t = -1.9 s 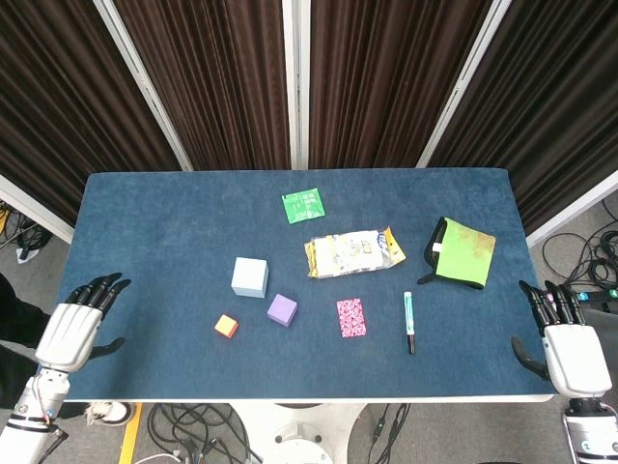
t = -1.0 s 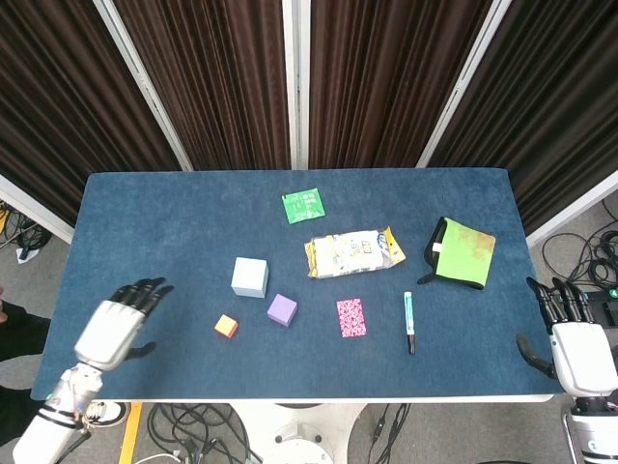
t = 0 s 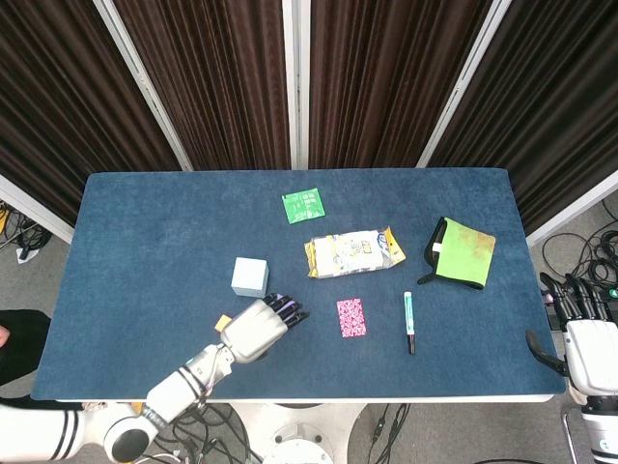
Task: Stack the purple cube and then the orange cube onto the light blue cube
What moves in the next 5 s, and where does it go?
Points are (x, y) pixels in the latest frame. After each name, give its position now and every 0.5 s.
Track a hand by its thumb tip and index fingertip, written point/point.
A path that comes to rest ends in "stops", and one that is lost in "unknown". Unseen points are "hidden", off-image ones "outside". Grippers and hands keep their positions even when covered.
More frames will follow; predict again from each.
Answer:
purple cube: (282, 310) (282, 310) (282, 310) (282, 310) (286, 311) (282, 292) (269, 272) (256, 269) (253, 269) stops
left hand: (267, 354)/(309, 314) (270, 336)/(308, 305) (274, 328)/(311, 302) (276, 323)/(311, 299) (279, 323)/(313, 300) (277, 304)/(306, 276) (267, 285)/(291, 251) (255, 282)/(279, 246) (252, 282)/(277, 249) (250, 284)/(274, 250) (241, 284)/(266, 249)

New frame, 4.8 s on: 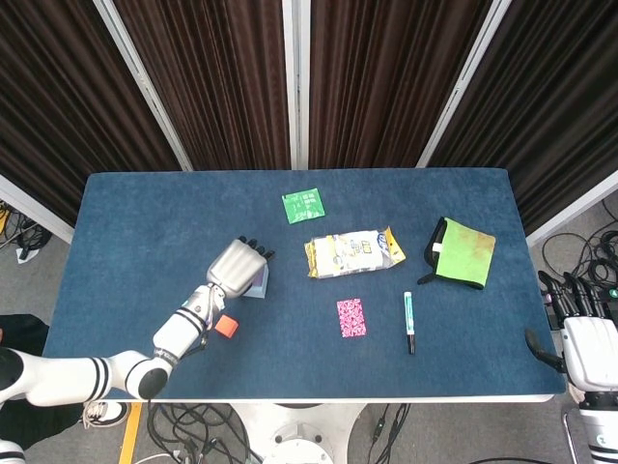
orange cube: (226, 326) (226, 326) (226, 326) (226, 326) (226, 326) (226, 326) (226, 326) (226, 326) (226, 326) (206, 311) hidden
left hand: (250, 285)/(274, 252) (224, 283)/(250, 241) (196, 283)/(224, 234) (158, 318)/(182, 275) (185, 343)/(212, 308) (213, 348)/(241, 320) (219, 346)/(247, 320) (221, 341)/(250, 320) (221, 338)/(251, 319) (204, 324)/(230, 302) (194, 288)/(215, 262)

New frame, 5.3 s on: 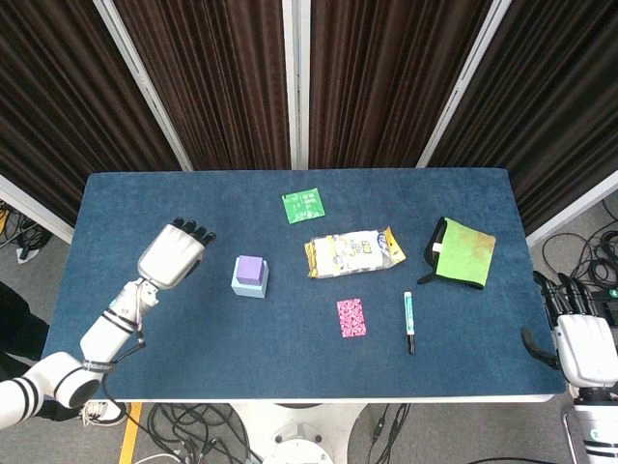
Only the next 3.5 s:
orange cube: hidden (233, 257) (241, 261) (248, 265) stops
left hand: (197, 263)/(215, 236) (230, 267)/(247, 240) (245, 270)/(262, 242) (253, 276)/(272, 249) (253, 276)/(272, 249) (242, 278)/(264, 244) (218, 280)/(247, 230) (148, 304)/(167, 249)
right hand: (523, 328)/(534, 272) (517, 329)/(525, 273) stops

